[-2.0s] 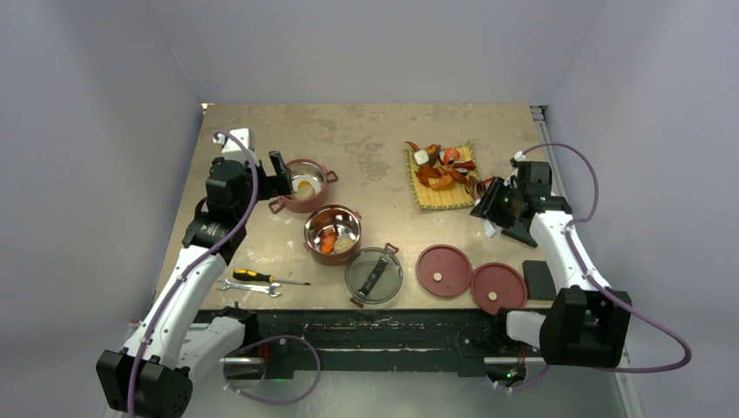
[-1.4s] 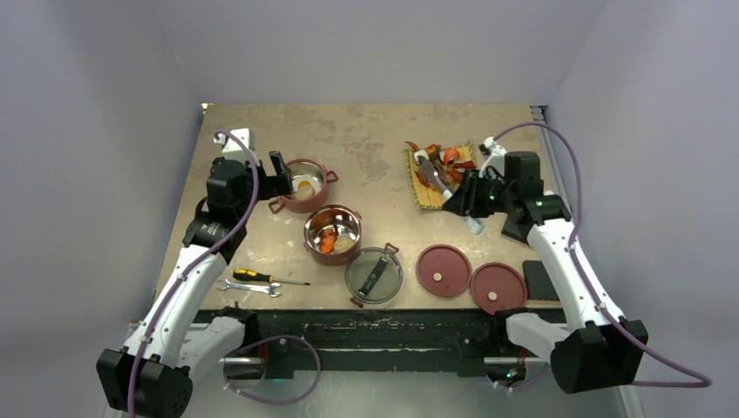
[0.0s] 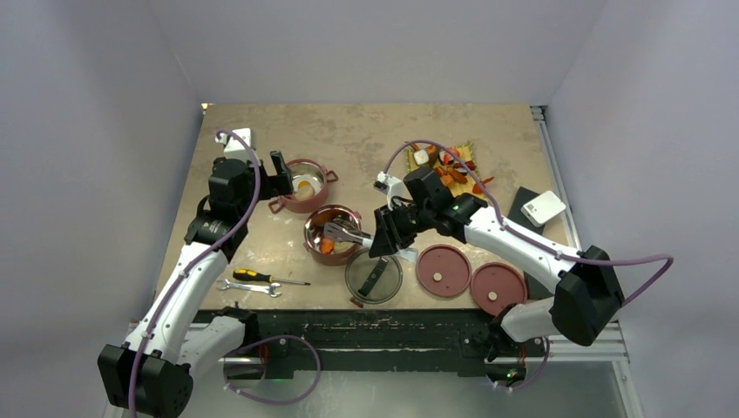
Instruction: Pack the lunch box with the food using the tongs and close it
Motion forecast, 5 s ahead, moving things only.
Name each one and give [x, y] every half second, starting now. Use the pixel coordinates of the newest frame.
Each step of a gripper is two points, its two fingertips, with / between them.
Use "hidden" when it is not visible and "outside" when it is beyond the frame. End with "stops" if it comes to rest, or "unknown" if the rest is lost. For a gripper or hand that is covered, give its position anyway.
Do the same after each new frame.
metal tongs: [367, 241] [367, 241] [367, 241] [368, 236] [439, 197] [474, 191] [479, 181] [482, 181] [484, 182] [480, 187] [478, 185]
robot's right gripper: [370, 253]/[377, 249] [370, 253]/[377, 249] [370, 253]/[377, 248] [371, 247]/[378, 243] [424, 196]/[433, 196] [468, 200]/[480, 203] [463, 188]/[476, 193] [476, 185]/[486, 192] [475, 186]/[484, 194] [470, 191]/[479, 199] [469, 188]/[475, 195]

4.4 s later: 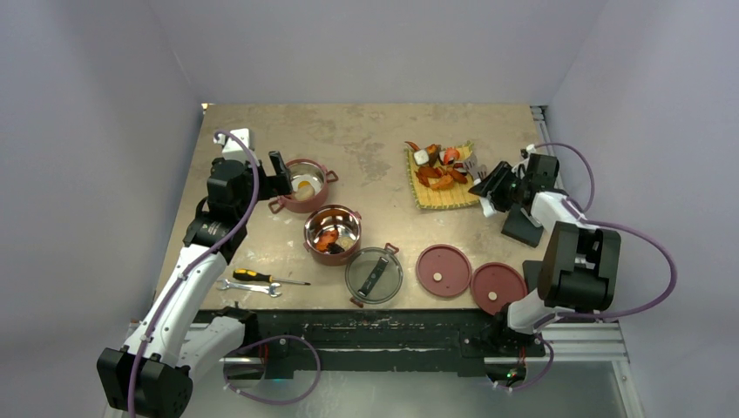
metal tongs: [480, 187] [478, 186] [478, 178] [452, 180] [422, 185] [383, 220] [373, 229] [368, 233] [378, 214] [433, 191] [473, 188]
red sausage: [462, 166] [462, 166] [461, 165] [426, 161] [384, 165] [339, 212] [331, 226] [323, 233] stops
robot's right gripper: [471, 190]/[480, 198] [469, 189]/[475, 196] [470, 182]/[475, 188] [473, 182]/[479, 187] [419, 195]/[426, 194] [383, 231]/[389, 228] [369, 248]/[376, 244] [368, 246]/[376, 241] [370, 235]/[376, 231] [432, 190]/[443, 191] [466, 202]/[480, 205]

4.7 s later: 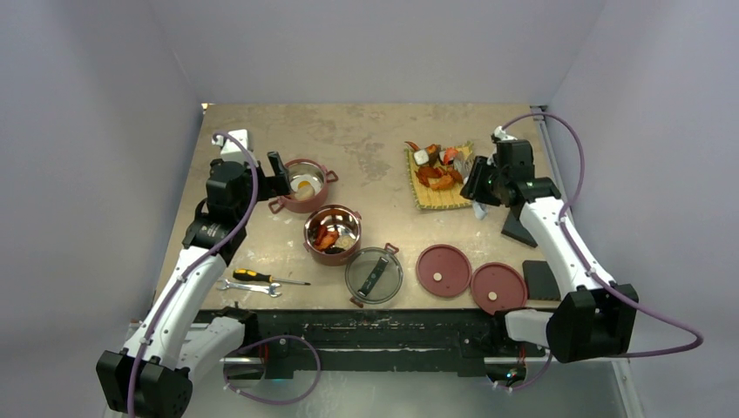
metal tongs: [473, 185] [472, 191] [471, 198] [470, 204] [466, 209] [465, 201] [465, 197] [464, 187] [443, 191] [394, 214] [373, 227]
orange-brown chicken wing: [456, 176] [456, 176] [456, 176] [456, 176] [455, 174] [454, 172] [455, 171] [452, 166] [424, 172] [360, 197] [335, 214]
robot's right gripper: [462, 192]/[474, 195] [468, 205]/[482, 208] [465, 212]/[479, 216] [463, 212]/[478, 215] [457, 216]/[473, 219] [455, 206]/[470, 208] [456, 204]/[467, 206] [460, 192]/[471, 194] [430, 196]/[440, 196] [386, 224]/[393, 220] [372, 235]/[379, 231]

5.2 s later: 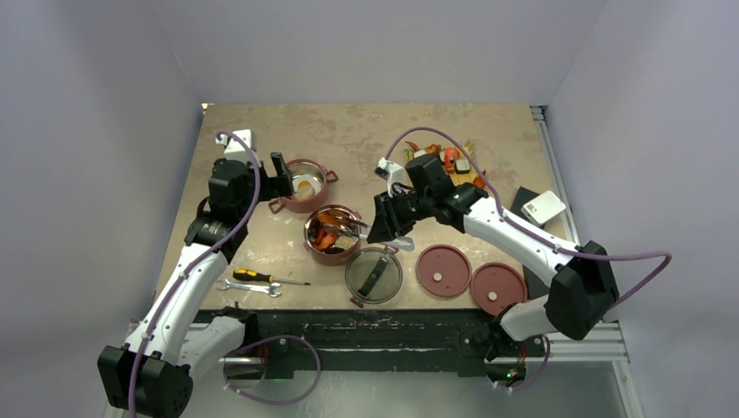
metal tongs: [368, 232] [367, 233] [368, 233] [405, 201] [460, 186] [480, 191] [477, 191] [474, 191] [471, 189] [470, 187] [473, 181]
orange-brown chicken wing: [330, 221] [330, 228] [332, 235] stops
robot's right gripper: [369, 239]/[375, 235] [367, 240]/[374, 236] [366, 241]/[373, 236] [379, 213]/[387, 211] [467, 190]/[475, 194] [474, 194]/[483, 200] [473, 194]/[483, 199] [470, 194]/[480, 199] [468, 193]/[478, 198] [466, 189]/[475, 194] [470, 183]/[479, 187]

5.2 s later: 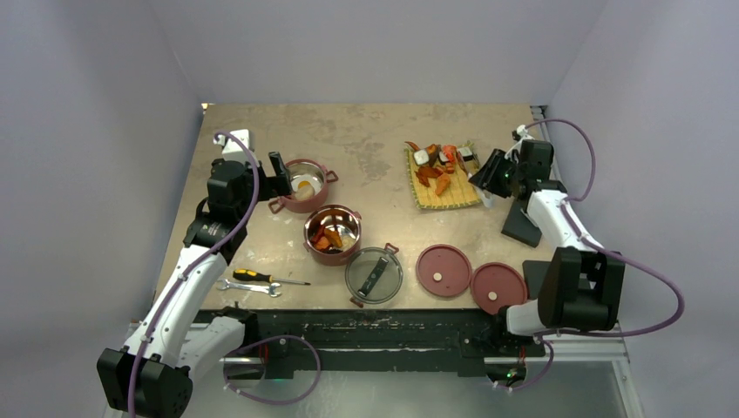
metal tongs: [476, 177] [425, 174] [354, 183] [338, 186] [329, 186] [331, 183] [332, 181] [359, 167] [412, 160] [454, 171] [459, 172]
sushi roll: [465, 154] [402, 149] [320, 167] [307, 172] [298, 176] stops
robot's right gripper: [472, 180]/[482, 184] [429, 177]/[438, 177] [355, 189]/[363, 187] [327, 192]/[336, 189] [329, 193]/[338, 191] [328, 192]/[338, 189] [326, 191]/[335, 188] [344, 170]/[352, 168] [433, 173]/[444, 175] [453, 173]/[463, 177] [457, 174]/[467, 177]

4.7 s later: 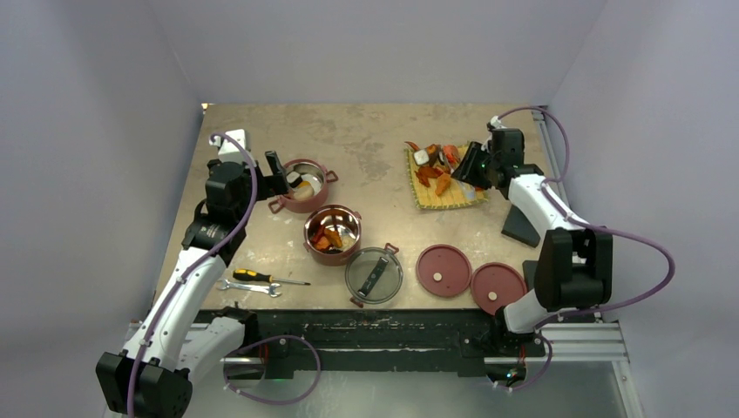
metal tongs: [457, 172] [460, 172] [460, 173] [461, 172] [464, 169] [463, 175] [458, 180] [456, 184] [454, 183] [465, 179] [487, 185]
robot's right gripper: [454, 175]/[465, 179] [458, 174]/[468, 177] [458, 175]/[466, 178] [456, 176]/[463, 179] [460, 169]/[466, 172] [460, 173]/[467, 176] [455, 183]/[464, 188] [453, 185]/[461, 190] [451, 186]/[457, 191] [449, 176]/[454, 180] [479, 184]/[485, 189]

